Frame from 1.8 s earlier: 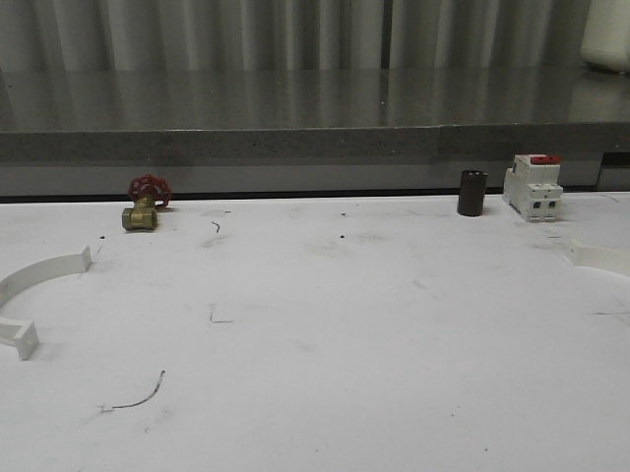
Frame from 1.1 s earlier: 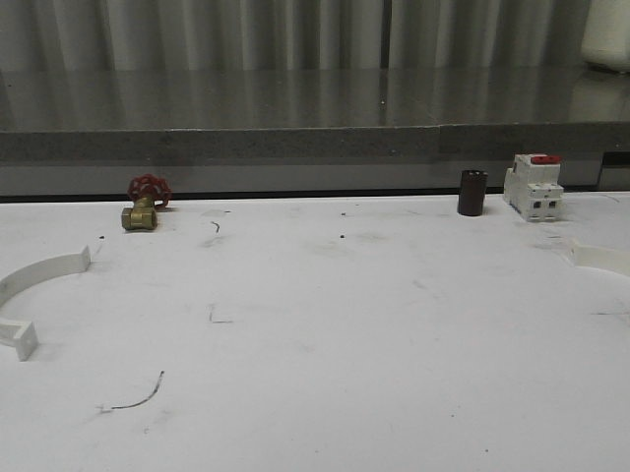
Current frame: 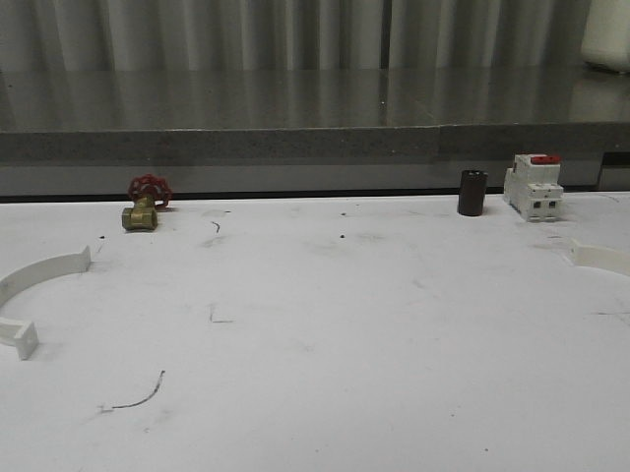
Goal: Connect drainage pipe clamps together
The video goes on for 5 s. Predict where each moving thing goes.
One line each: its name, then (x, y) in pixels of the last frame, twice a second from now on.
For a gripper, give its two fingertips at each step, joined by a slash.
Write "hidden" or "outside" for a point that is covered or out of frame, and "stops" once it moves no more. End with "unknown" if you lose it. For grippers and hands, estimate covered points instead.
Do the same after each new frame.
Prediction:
white half-ring pipe clamp: (22, 299) (22, 299) (22, 299) (24, 300) (27, 301) (81, 285) (169, 260) (245, 245) (268, 278) (282, 301) (282, 312)
robot's left gripper: outside outside outside outside/(1, 260) (8, 286)/(46, 298) (24, 290)/(28, 292) (62, 212)/(66, 214) (252, 227)/(255, 229) (271, 279)/(275, 281) (268, 279)/(272, 281) (254, 269)/(278, 280)

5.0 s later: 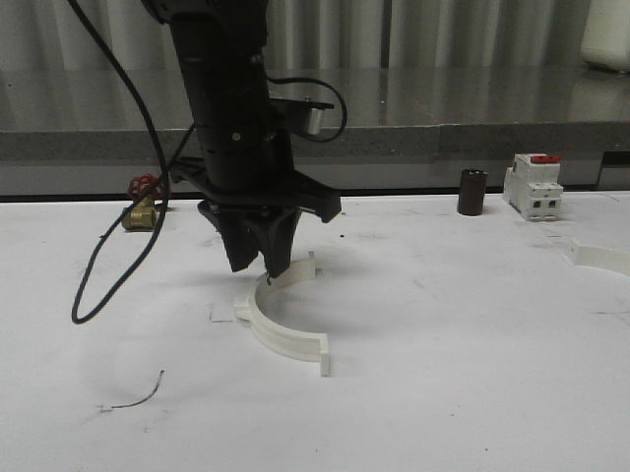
robot's left gripper: (254, 267)/(277, 278) (137, 50)/(164, 59) outside outside stops
robot's right gripper: outside outside outside outside outside outside outside outside (619, 263)/outside outside outside

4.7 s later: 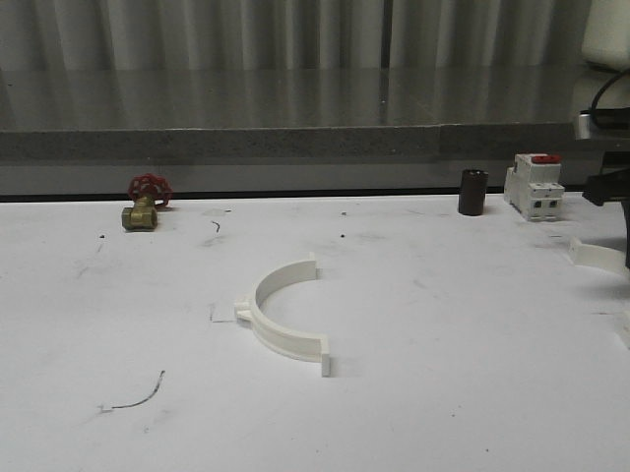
white half-ring pipe clamp: (626, 285) (628, 275) (584, 216) (441, 235) (380, 279) (374, 297) (363, 305) (356, 308) (357, 315) stops
robot's right gripper: outside outside (611, 197)/(619, 198) (431, 215)/(438, 213) (390, 259)/(397, 256) (382, 268)/(389, 265) (374, 293)/(381, 290) (364, 290)/(372, 288) (356, 292)/(378, 287) (373, 183)/(399, 178) (535, 89)/(566, 87)

